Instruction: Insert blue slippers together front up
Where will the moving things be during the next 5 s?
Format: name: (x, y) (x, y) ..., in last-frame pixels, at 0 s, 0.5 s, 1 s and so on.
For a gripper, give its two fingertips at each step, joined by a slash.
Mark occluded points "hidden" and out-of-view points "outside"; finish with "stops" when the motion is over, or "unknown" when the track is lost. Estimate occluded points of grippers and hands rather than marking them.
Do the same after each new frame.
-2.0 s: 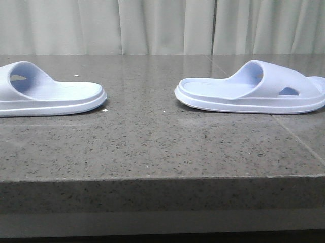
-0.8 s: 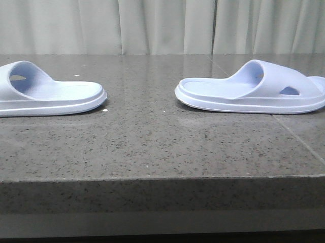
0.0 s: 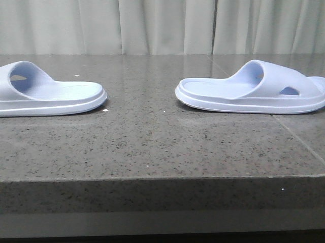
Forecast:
pale blue slipper: (42, 92) (42, 92) (42, 92) (42, 92) (42, 92) (42, 92) (41, 91) (49, 93) (52, 92) (66, 82) (93, 92)

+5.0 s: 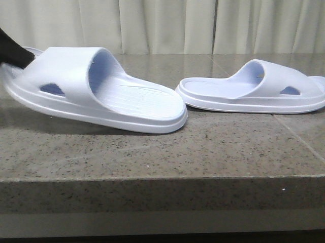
pale blue slipper: (93, 92) (91, 93) (91, 93) (91, 93) (101, 87) (112, 80) (122, 91) (126, 97) (126, 99) (124, 101) (123, 101)
pale blue slipper: (255, 90) (255, 90) (255, 90) (255, 90) (269, 69) (286, 42) (259, 40) (237, 50) (208, 63) (176, 77) (166, 79)
left gripper: (31, 60)/(21, 68) (30, 62)/(20, 70) (30, 62)/(20, 70) (30, 62)/(20, 70) (41, 57)/(30, 65) (54, 51)/(42, 58) (64, 80)/(54, 88) (68, 90)/(57, 98) (67, 92)/(56, 99) (65, 93)/(54, 100) (63, 93)/(52, 100)
right gripper: outside outside (306, 70)/(324, 91) (310, 79)/(322, 90) outside outside outside (288, 22)/(301, 29) (263, 42)/(276, 49) (231, 67)/(244, 73) (220, 70)/(233, 76)

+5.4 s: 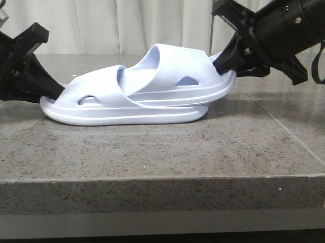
pale blue slipper: (122, 101) (128, 102) (137, 100) stops
pale blue slipper: (162, 79) (176, 77) (186, 75) stops
left gripper: (62, 93)/(51, 100) (68, 92)/(56, 99) (77, 88)/(65, 95) (76, 81)/(52, 94) outside outside outside outside outside outside outside
right gripper: (216, 68)/(229, 74) (239, 45)/(258, 59) (286, 27)/(317, 49) (288, 26)/(319, 48) outside outside outside outside outside outside outside

